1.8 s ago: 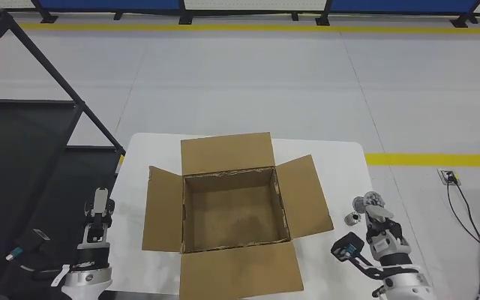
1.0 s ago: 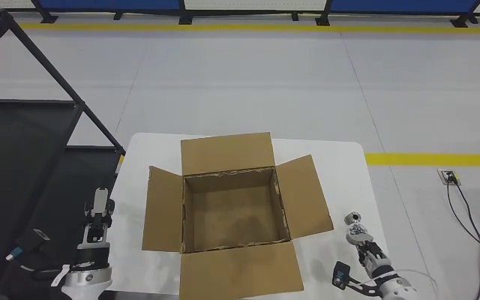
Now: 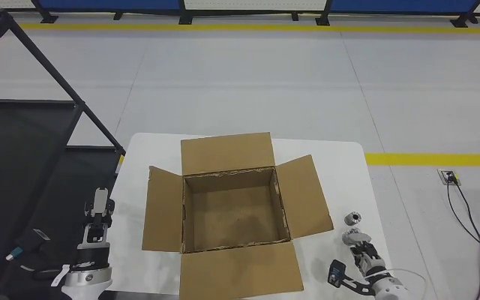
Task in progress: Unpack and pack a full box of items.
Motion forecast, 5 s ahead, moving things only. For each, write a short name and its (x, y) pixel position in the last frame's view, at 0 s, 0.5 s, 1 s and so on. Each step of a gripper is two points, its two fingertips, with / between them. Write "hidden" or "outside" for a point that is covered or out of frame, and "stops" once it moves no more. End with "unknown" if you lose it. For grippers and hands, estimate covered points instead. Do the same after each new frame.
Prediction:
left gripper: (101, 190)/(106, 199) (96, 196)/(110, 203) (134, 252)/(112, 242) (142, 241)/(110, 235) (170, 227)/(130, 218) (169, 212)/(127, 203) (141, 222)/(96, 218) (114, 232)/(64, 232) (80, 244)/(31, 250) (63, 249)/(16, 258) (104, 239)/(45, 247)
right gripper: (344, 237)/(352, 235) (359, 254)/(391, 236) (329, 239)/(367, 216) (322, 234)/(354, 210) (326, 236)/(358, 212) (327, 239)/(358, 214) (329, 235)/(362, 208) (331, 232)/(365, 203) (346, 242)/(373, 208) (361, 254)/(379, 217) (349, 253)/(370, 218)

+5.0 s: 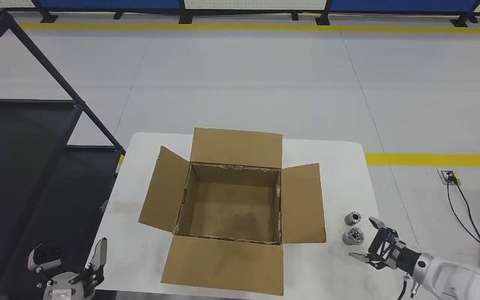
large metal cylinder: (353, 237) (353, 237) (353, 237) (352, 229) (354, 204) (337, 195) (317, 193) (264, 191) (228, 192) (223, 193) (220, 195)
right gripper: (349, 253)/(370, 218) (350, 250)/(371, 220) (346, 250)/(365, 223) (345, 237)/(357, 217) (349, 213)/(360, 193) (334, 205)/(343, 182) (315, 204)/(322, 180) (260, 200)/(265, 180) (222, 199)/(226, 184) (219, 199)/(222, 185) (215, 201)/(219, 187)

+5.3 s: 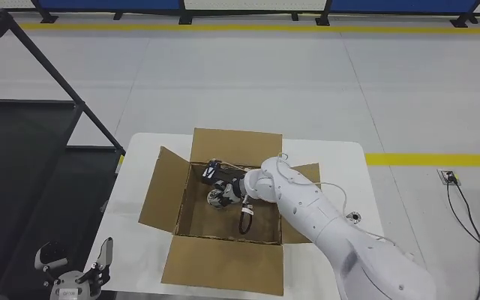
large metal cylinder: (217, 198) (218, 203) (221, 206) stops
right gripper: (211, 204)/(216, 190) (211, 209)/(217, 194) (209, 214)/(219, 188) (207, 212)/(217, 178) (207, 207)/(212, 167) (211, 205)/(215, 164) (212, 204)/(216, 160) (245, 214)/(259, 166) (323, 206)/(359, 174) (342, 227)/(374, 206) (341, 223)/(365, 210)

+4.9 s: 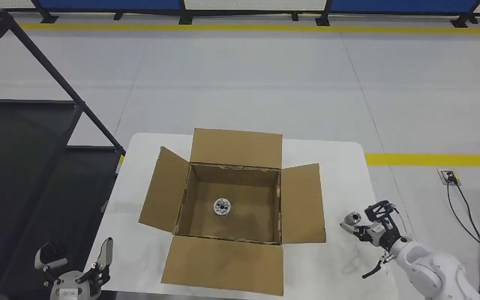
small metal cylinder: (353, 218) (352, 217) (364, 171) (258, 181) (253, 189) (247, 197) (244, 202) hidden hidden (244, 202) (244, 202)
left gripper: (110, 239)/(52, 245) (110, 239)/(52, 245) (110, 239)/(52, 245) (110, 239)/(52, 245) (110, 239)/(52, 245) (110, 239)/(52, 245) (110, 239)/(52, 245) (110, 239)/(52, 245) (124, 232)/(68, 233) (159, 219)/(117, 208) (190, 220)/(155, 203)
right gripper: (341, 224)/(367, 210) (344, 220)/(356, 211) (356, 173)/(376, 164) (252, 187)/(259, 172) (244, 196)/(251, 179) (235, 205)/(244, 185) (226, 214)/(234, 185) (218, 223)/(223, 181) (216, 229)/(220, 177) (263, 230)/(275, 180) (301, 227)/(319, 185)

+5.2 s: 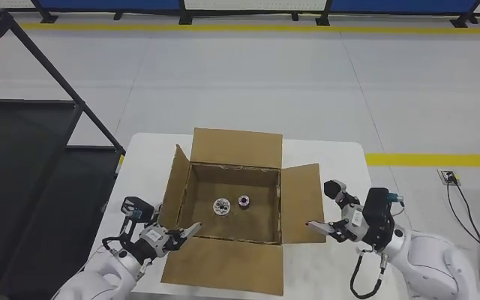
left gripper: (200, 224)/(167, 205) (214, 228)/(182, 207) (226, 231)/(194, 208) (219, 226)/(187, 206) (210, 214)/(178, 200) (212, 206)/(180, 197) (214, 202)/(183, 197) (217, 199)/(186, 196) (182, 193)/(152, 187) (154, 204)/(121, 193) (156, 218)/(132, 205)
right gripper: (307, 223)/(326, 186) (311, 215)/(321, 189) (310, 210)/(311, 192) (284, 207)/(283, 189) (259, 197)/(262, 184) (251, 197)/(256, 185) (247, 199)/(256, 185) (242, 200)/(255, 186) (255, 179)/(266, 165) (257, 175)/(268, 160) (270, 138)/(277, 144)

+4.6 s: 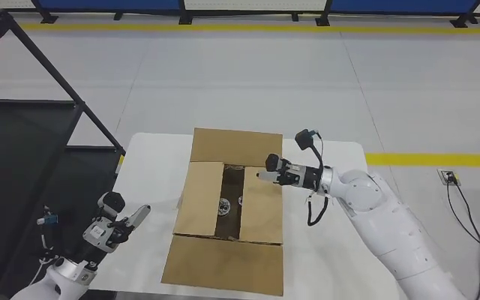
left gripper: (149, 207)/(115, 195) (158, 220)/(136, 208) (167, 246)/(148, 229) (177, 269)/(160, 247) (187, 283)/(171, 256) (192, 286)/(180, 257) (194, 268)/(183, 242) (203, 241)/(186, 223) (212, 214)/(188, 204) (191, 200)/(171, 194) (171, 185)/(153, 185)
right gripper: (257, 175)/(268, 160) (274, 129)/(280, 140) (269, 131)/(275, 144) (266, 133)/(271, 146) (267, 133)/(271, 145) (267, 133)/(271, 145) (265, 136)/(270, 151) (259, 144)/(267, 162) (253, 151)/(264, 172) (255, 163)/(265, 182) (257, 175)/(267, 192)

